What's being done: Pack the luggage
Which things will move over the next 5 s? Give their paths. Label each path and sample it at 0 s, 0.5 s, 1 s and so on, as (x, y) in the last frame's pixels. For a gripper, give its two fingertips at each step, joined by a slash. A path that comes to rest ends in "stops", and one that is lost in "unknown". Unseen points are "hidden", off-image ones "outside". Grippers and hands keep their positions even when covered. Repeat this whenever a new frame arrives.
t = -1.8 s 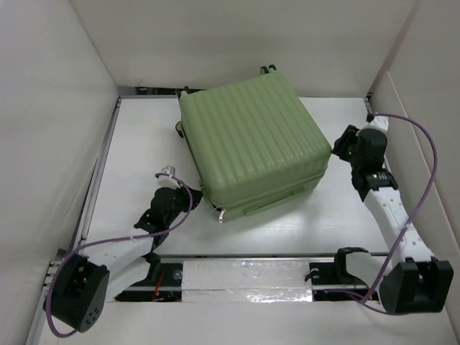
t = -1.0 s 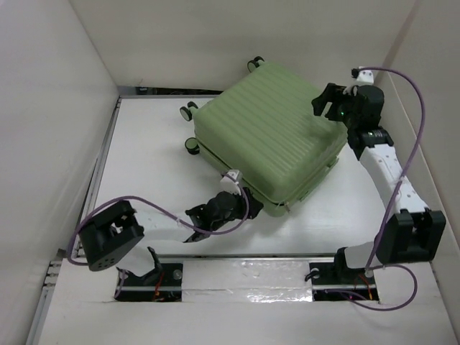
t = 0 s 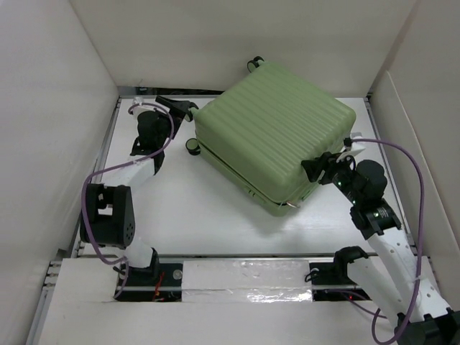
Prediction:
green hard-shell suitcase: (272, 137) (272, 137) (271, 137) (262, 137) (247, 135) stops
robot's left gripper: (179, 120)/(189, 102) (189, 117)/(196, 98) (195, 108)/(197, 97) (181, 115)/(183, 104) (157, 124)/(161, 114) (158, 136)/(163, 127) (157, 137)/(162, 127) (152, 126)/(154, 122) (186, 166)/(187, 165) (227, 207)/(230, 207) (235, 197)/(240, 198)
robot's right gripper: (302, 161)/(314, 159) (298, 172)/(307, 169) (300, 180)/(311, 179) (297, 182)/(303, 181) (293, 168)/(300, 166) (297, 184)/(297, 184) (293, 199)/(296, 197) (289, 197)/(292, 196) (288, 196)/(292, 194) (292, 202)/(296, 201) (288, 202)/(292, 200)

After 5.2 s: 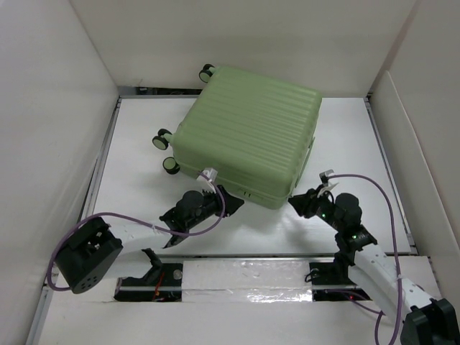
green hard-shell suitcase: (246, 137) (246, 137) (245, 136) (245, 136) (247, 133) (251, 131) (251, 131) (250, 131) (249, 131) (251, 132) (263, 135)
robot's left gripper: (239, 199)/(243, 200) (239, 199)/(244, 200) (241, 201)/(245, 202) (242, 199)/(246, 200) (248, 192)/(252, 193) (260, 189)/(265, 191) (218, 180)/(234, 181) (147, 144)/(156, 125) (167, 136)/(172, 120) (169, 129)/(171, 118) (190, 153)/(196, 146)
robot's right gripper: (287, 199)/(291, 197) (287, 196)/(289, 195) (287, 197)/(291, 194) (286, 195)/(286, 195) (286, 198)/(286, 198) (275, 202)/(275, 202) (265, 200)/(265, 200) (262, 199)/(262, 199) (261, 199)/(261, 199) (262, 199)/(262, 199) (280, 192)/(280, 192)

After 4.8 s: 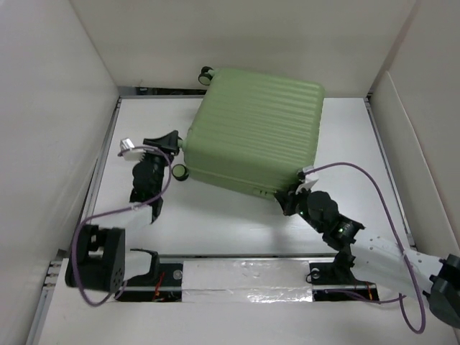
green hard-shell suitcase: (253, 133) (284, 139) (295, 140) (296, 140) (296, 140) (296, 141) (258, 133) (250, 129) (251, 131) (266, 126) (263, 126)
robot's left gripper: (173, 141)/(178, 132) (230, 174)/(238, 172) (231, 161)/(250, 157) (190, 122)/(201, 108) (205, 112)/(214, 98) (213, 101)/(215, 94) (177, 137)/(177, 130) (179, 155)/(178, 148) (175, 147)/(178, 139) (206, 145)/(212, 141) (201, 150)/(204, 143)
robot's right gripper: (273, 194)/(273, 194) (249, 206)/(249, 206) (260, 210)/(260, 210) (262, 211)/(262, 211) (262, 211)/(262, 211) (265, 210)/(265, 210) (280, 196)/(280, 196) (285, 197)/(285, 197) (287, 189)/(287, 189) (319, 165)/(319, 165) (304, 180)/(304, 180)

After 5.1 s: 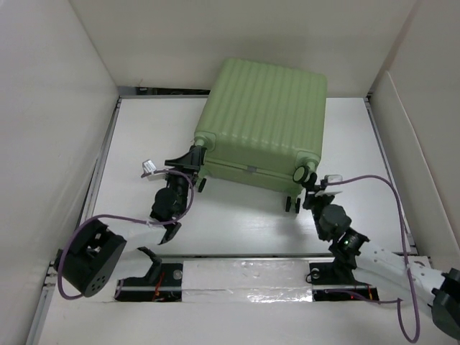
green hard-shell suitcase: (261, 127) (250, 129) (248, 128) (248, 128) (247, 127) (247, 127) (248, 127) (252, 127) (260, 125) stops
robot's left gripper: (197, 153)/(201, 147) (202, 154)/(215, 152) (243, 179)/(256, 184) (251, 185)/(263, 192) (254, 186)/(265, 194) (255, 187)/(266, 194) (257, 189)/(267, 196) (276, 179)/(284, 185) (294, 172)/(302, 176) (264, 137)/(278, 140) (166, 145)/(178, 133)
robot's right gripper: (303, 182)/(303, 182) (277, 199)/(284, 195) (279, 202)/(283, 199) (275, 200)/(282, 197) (277, 192)/(282, 190) (275, 193)/(277, 192) (274, 194)/(274, 194) (279, 199)/(279, 199) (278, 199)/(278, 199) (265, 204)/(265, 204) (257, 207)/(257, 207)

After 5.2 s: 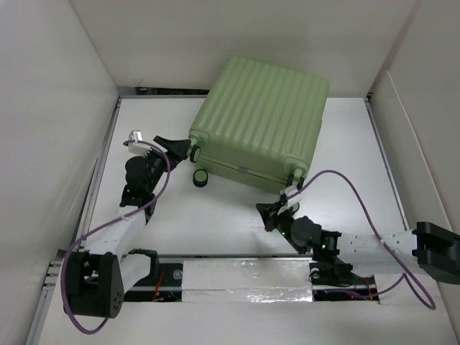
robot's left gripper: (178, 150)/(189, 140) (194, 149)/(202, 145) (200, 151)/(206, 148) (209, 166)/(216, 163) (209, 171)/(216, 168) (211, 171)/(218, 168) (213, 171)/(219, 168) (214, 171)/(221, 168) (216, 170)/(222, 167) (230, 168)/(235, 165) (234, 172)/(239, 168)
robot's right gripper: (256, 204)/(256, 204) (268, 193)/(276, 191) (277, 195)/(289, 193) (298, 170)/(302, 170) (296, 184)/(299, 183) (296, 181)/(301, 180) (296, 177)/(301, 176) (295, 173)/(295, 173) (290, 176)/(290, 176) (260, 178)/(260, 178) (249, 188)/(249, 188)

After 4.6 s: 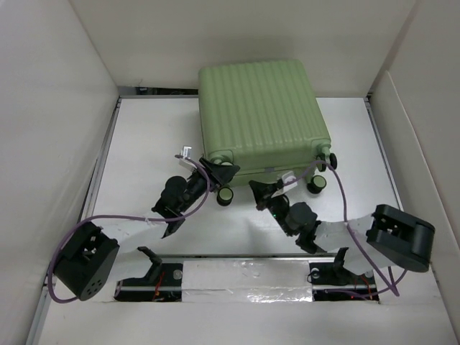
robot's left gripper: (234, 170)/(239, 167) (232, 172)/(238, 169) (233, 173)/(239, 170) (235, 173)/(240, 170) (235, 173)/(240, 170) (235, 173)/(241, 170) (244, 175)/(248, 172) (248, 171)/(254, 168) (244, 176)/(256, 176) (197, 174)/(199, 174) (201, 190)/(209, 189)
robot's right gripper: (249, 181)/(249, 181) (267, 179)/(267, 178) (296, 175)/(304, 175) (297, 172)/(306, 173) (292, 169)/(295, 169) (294, 169)/(294, 169) (259, 183)/(259, 183) (220, 184)/(220, 184) (210, 223)/(219, 217) (231, 217)/(231, 217) (227, 191)/(240, 184)

